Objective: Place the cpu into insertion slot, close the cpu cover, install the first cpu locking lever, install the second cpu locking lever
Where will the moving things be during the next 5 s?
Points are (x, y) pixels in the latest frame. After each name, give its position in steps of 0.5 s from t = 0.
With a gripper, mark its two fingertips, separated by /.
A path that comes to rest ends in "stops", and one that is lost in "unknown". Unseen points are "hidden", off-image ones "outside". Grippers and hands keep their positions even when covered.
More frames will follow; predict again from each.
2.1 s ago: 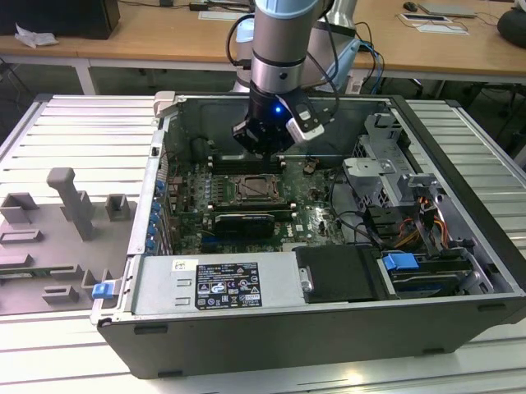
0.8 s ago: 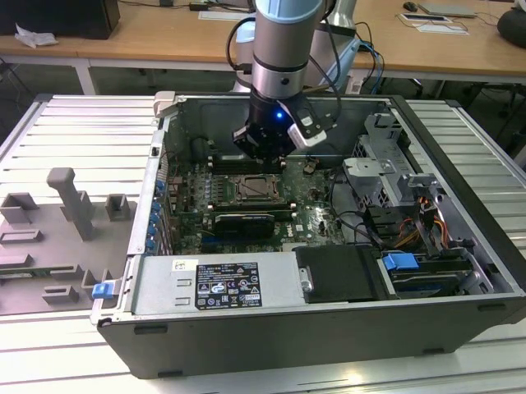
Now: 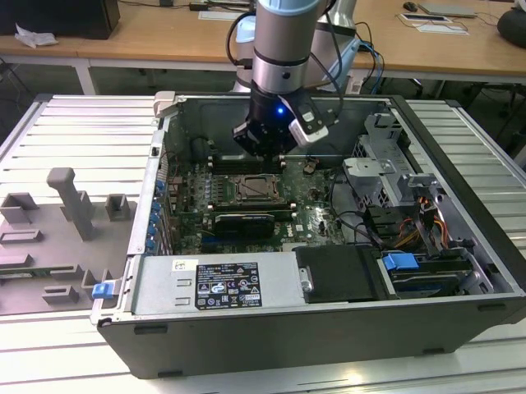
gripper: (266, 169)/(266, 169) (267, 173)/(266, 174) (268, 179)/(267, 179) (269, 186)/(268, 186) (268, 190)/(268, 190) (261, 192)/(261, 192) (252, 195)/(252, 195) (247, 198)/(246, 198) (241, 199)/(240, 199) (240, 202)/(240, 202) (237, 201)/(237, 201)

